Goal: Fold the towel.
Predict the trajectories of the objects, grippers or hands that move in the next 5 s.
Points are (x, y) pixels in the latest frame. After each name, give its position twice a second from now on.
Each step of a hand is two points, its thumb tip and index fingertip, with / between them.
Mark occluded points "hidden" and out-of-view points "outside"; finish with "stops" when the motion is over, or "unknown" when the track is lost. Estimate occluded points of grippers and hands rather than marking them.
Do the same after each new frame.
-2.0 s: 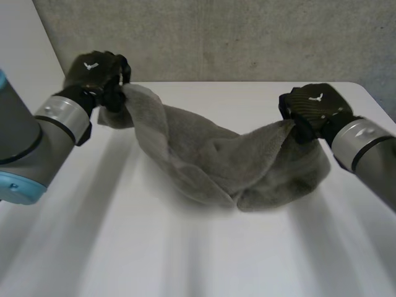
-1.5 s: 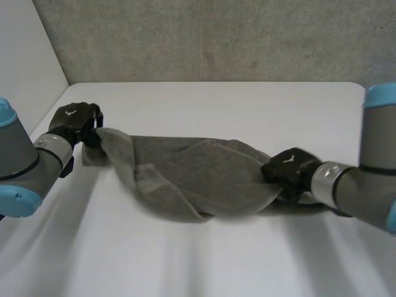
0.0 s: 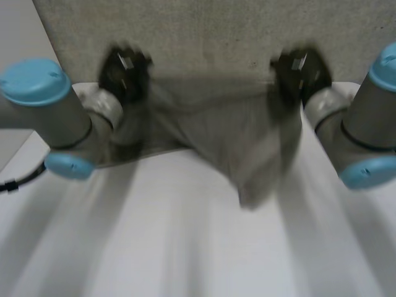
grey towel: (210, 127) (182, 109) (186, 154) (187, 153) (188, 148) (176, 110) (161, 191) stops
left robot hand: (141, 94)/(150, 75) (115, 107)/(121, 88) (115, 176)/(127, 155) (115, 171)/(130, 151) (116, 163)/(130, 145) (54, 60)/(71, 31) (102, 129)/(113, 113) (99, 135)/(111, 119) (96, 141)/(108, 125) stops
right robot hand: (285, 99)/(275, 77) (280, 110)/(269, 87) (273, 182)/(260, 163) (280, 184)/(267, 164) (284, 174)/(270, 155) (359, 58)/(342, 37) (279, 153)/(264, 125) (261, 192)/(248, 169) (243, 231)/(231, 212) (240, 249)/(226, 225) (247, 253)/(228, 217)

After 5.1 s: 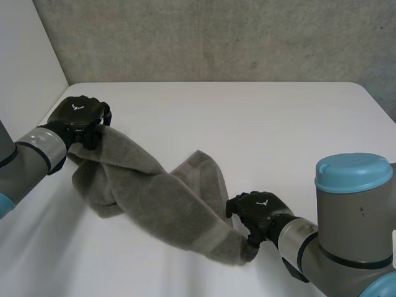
grey towel: (160, 194) (160, 193) (160, 146) (180, 139) (188, 139) (188, 139) (190, 140) (191, 139) (191, 138) (196, 136) (204, 135)
left robot hand: (95, 144)/(107, 127) (95, 144)/(107, 127) (94, 83)/(102, 64) (110, 142)/(121, 120) (106, 184)/(123, 148) (109, 177)/(124, 149) (116, 172)/(127, 151) (118, 162)/(128, 146) (116, 164)/(126, 150) (90, 153)/(101, 137) (50, 132)/(62, 111)
right robot hand: (249, 254)/(229, 216) (241, 241)/(230, 222) (271, 109)/(261, 92) (279, 149)/(266, 129) (293, 180)/(277, 161) (297, 186)/(282, 166) (296, 189)/(281, 169) (295, 189)/(281, 170) (298, 176)/(286, 156) (331, 146)/(318, 125) (382, 107)/(368, 84)

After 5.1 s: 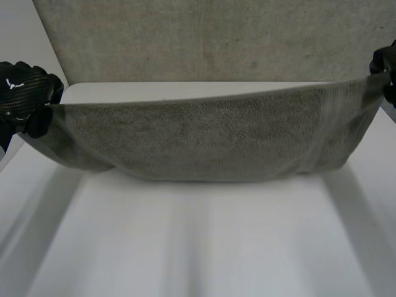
grey towel: (205, 134) (205, 176) (205, 178) (205, 178) (205, 178) (243, 182) (268, 185) (249, 186) (232, 186) (220, 186) (213, 189)
left robot hand: (42, 128)/(54, 106) (97, 147)/(106, 132) (114, 152)/(126, 133) (94, 134)/(109, 81) (82, 166)/(93, 110) (83, 163)/(94, 105) (90, 161)/(101, 103) (121, 166)/(136, 108) (137, 166)/(153, 107) (136, 151)/(149, 90) (140, 138)/(149, 74)
right robot hand: (392, 99)/(377, 75) (335, 152)/(320, 134) (327, 160)/(316, 134) (353, 160)/(335, 113) (332, 212)/(312, 175) (346, 164)/(332, 137) (352, 136)/(342, 116) (323, 190)/(309, 165) (278, 205)/(262, 179) (237, 180)/(218, 142) (236, 181)/(210, 119)

